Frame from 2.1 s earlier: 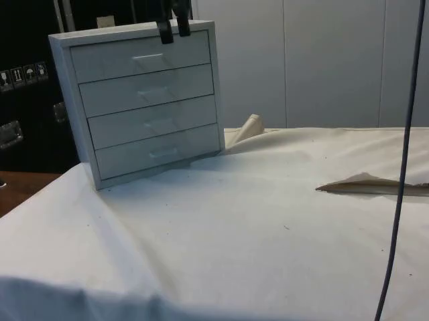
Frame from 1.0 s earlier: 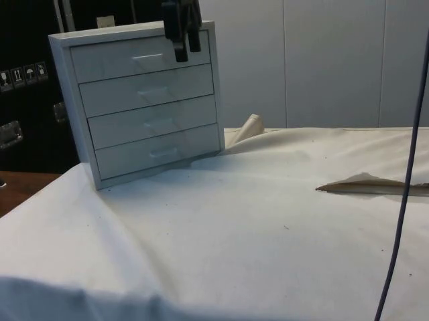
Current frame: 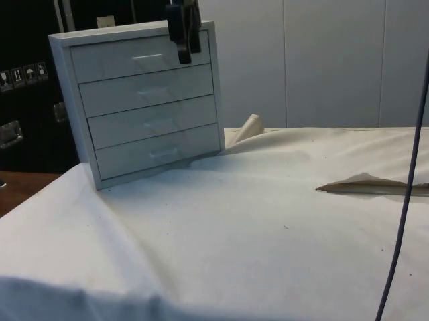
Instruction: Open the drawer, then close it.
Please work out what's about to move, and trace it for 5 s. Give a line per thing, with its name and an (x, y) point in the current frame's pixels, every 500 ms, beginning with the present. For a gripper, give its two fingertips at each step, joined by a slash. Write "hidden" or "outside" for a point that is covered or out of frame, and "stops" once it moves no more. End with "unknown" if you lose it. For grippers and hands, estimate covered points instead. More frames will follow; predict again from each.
black two-finger gripper: (186, 62)/(196, 51) (188, 62)/(192, 51) (188, 60)/(187, 50) (187, 59)/(182, 49) (185, 58)/(176, 49) (186, 65)/(173, 54) (186, 66)/(169, 53) (187, 65)/(167, 51) (187, 64)/(165, 48) (185, 65)/(162, 47) (178, 64)/(158, 45)

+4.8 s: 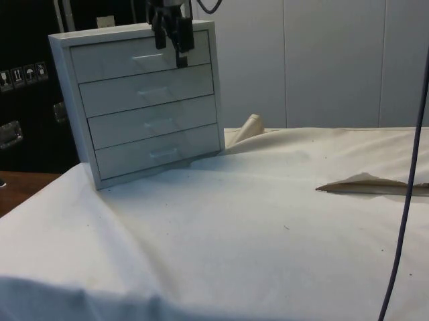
black two-finger gripper: (182, 66)/(161, 47) (172, 62)/(155, 41) (169, 59)/(154, 36) (168, 64)/(151, 36) (162, 64)/(145, 33) (163, 68)/(147, 37) (164, 72)/(147, 40) (161, 80)/(147, 48) (157, 85)/(146, 57) (153, 79)/(146, 61) (149, 71)/(146, 59)

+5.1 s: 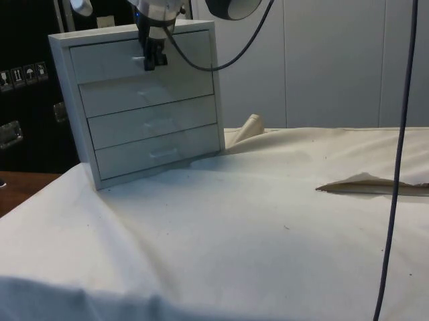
white metal drawer: (142, 58) (142, 58) (142, 58) (144, 58) (145, 57) (146, 58) (147, 59) (148, 60) (150, 61) (151, 62) (154, 63)
black two-finger gripper: (149, 69)/(146, 58) (149, 70)/(147, 59) (149, 70)/(147, 59) (151, 69)/(149, 58) (153, 68)/(151, 58) (154, 69)/(153, 58) (155, 70)/(154, 59) (156, 72)/(155, 60) (159, 74)/(158, 62) (162, 75)/(161, 63) (167, 78)/(166, 66)

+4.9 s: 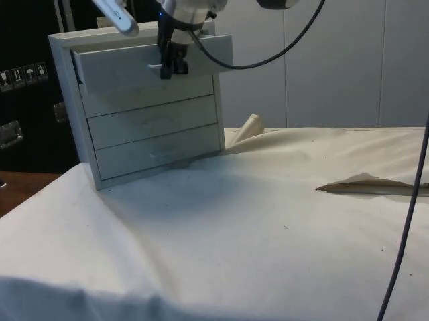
white metal drawer: (153, 63) (156, 65) (160, 68) (160, 72) (160, 77) (160, 82) (160, 82) (160, 82) (159, 82) (157, 78) (156, 74)
black two-finger gripper: (165, 78)/(164, 65) (173, 80)/(172, 68) (180, 85)/(180, 73) (184, 91)/(183, 79) (190, 106)/(185, 86) (196, 127)/(187, 94) (199, 138)/(193, 107) (197, 123)/(195, 115) (188, 104)/(186, 97) (179, 91)/(177, 85) (170, 79)/(168, 73)

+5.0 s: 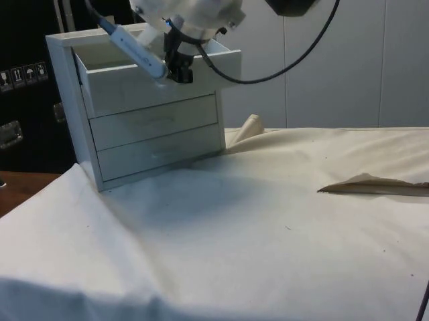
white metal drawer: (156, 74) (154, 64) (154, 61) (150, 59) (147, 58) (144, 58) stops
black two-finger gripper: (170, 79)/(168, 73) (162, 62)/(161, 58) (164, 57)/(163, 52) (158, 54)/(157, 49) (149, 51)/(147, 47) (143, 49)/(142, 45) (142, 51)/(140, 46) (140, 52)/(138, 47) (145, 49)/(143, 45) (151, 47)/(150, 42) (158, 46)/(157, 41)

